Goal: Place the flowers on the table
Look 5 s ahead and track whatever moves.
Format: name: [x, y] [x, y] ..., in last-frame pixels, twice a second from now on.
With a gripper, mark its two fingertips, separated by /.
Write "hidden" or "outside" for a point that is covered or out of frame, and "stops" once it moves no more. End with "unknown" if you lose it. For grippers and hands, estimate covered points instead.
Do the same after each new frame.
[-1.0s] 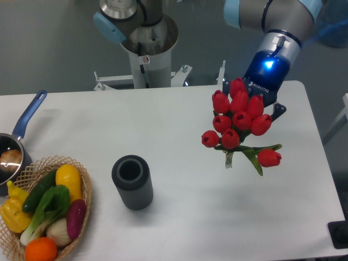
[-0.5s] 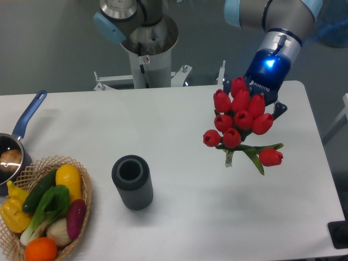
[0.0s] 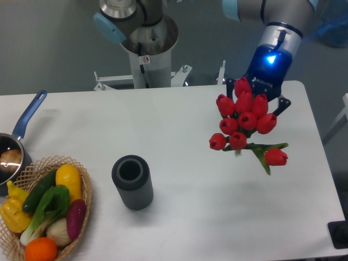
red tulip bouquet: [248, 123] [257, 123] [243, 138] [223, 154] [214, 163] [207, 171] [202, 175] [202, 176] [203, 177] [206, 179] [207, 181]
gripper: [247, 137]/[229, 130] [265, 126]/[246, 122] [255, 133]/[238, 130] [238, 150]/[224, 145] [222, 161]/[211, 155] [216, 169]/[205, 163] [211, 173]/[200, 166] [209, 174]/[199, 167] [211, 175]/[198, 167] [221, 178]/[196, 163] [232, 173]/[203, 162]

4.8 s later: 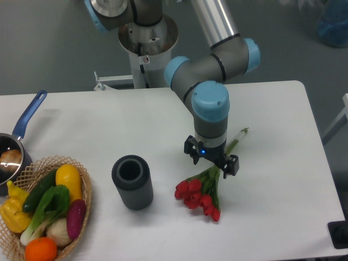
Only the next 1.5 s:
gripper: [225, 174]/[197, 162] [239, 173]/[207, 163] [253, 161]/[219, 153] [265, 144]/[230, 135]

